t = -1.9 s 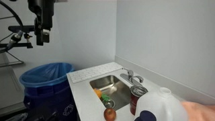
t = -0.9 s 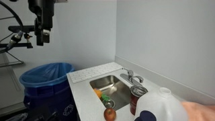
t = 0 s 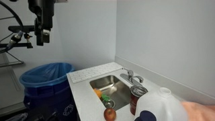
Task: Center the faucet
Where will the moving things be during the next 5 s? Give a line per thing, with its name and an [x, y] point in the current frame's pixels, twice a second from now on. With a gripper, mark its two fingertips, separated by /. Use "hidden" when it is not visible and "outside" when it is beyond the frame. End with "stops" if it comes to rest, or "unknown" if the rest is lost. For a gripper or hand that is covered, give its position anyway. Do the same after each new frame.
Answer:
gripper: [46, 42]/[41, 45] [60, 44]/[53, 46] [89, 47]/[79, 48] [95, 49]/[86, 50] [98, 50]/[89, 50] [116, 53]/[108, 52] [131, 58]/[124, 56] [140, 66]/[133, 63] [142, 67]/[135, 64] [144, 72]/[136, 69] [153, 76]/[143, 73]

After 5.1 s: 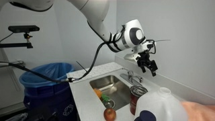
chrome faucet spout: [137, 79] [137, 79] [137, 79] [134, 79] [129, 78] [124, 76] [122, 75] [121, 74] stops
gripper: [154, 76]/[145, 73] [154, 84]/[144, 80] [154, 87]/[145, 82] [150, 85]/[139, 80] [143, 84]/[132, 80] [135, 83]/[124, 78] [129, 81]/[119, 77] [127, 80]/[117, 76] [127, 79]/[117, 76] [128, 78]/[118, 74] [131, 70]/[121, 68]

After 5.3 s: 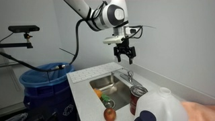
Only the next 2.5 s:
gripper: [131, 64]/[120, 62] [125, 53]/[115, 52] [119, 49]/[109, 48] [116, 50]/[107, 48] stops

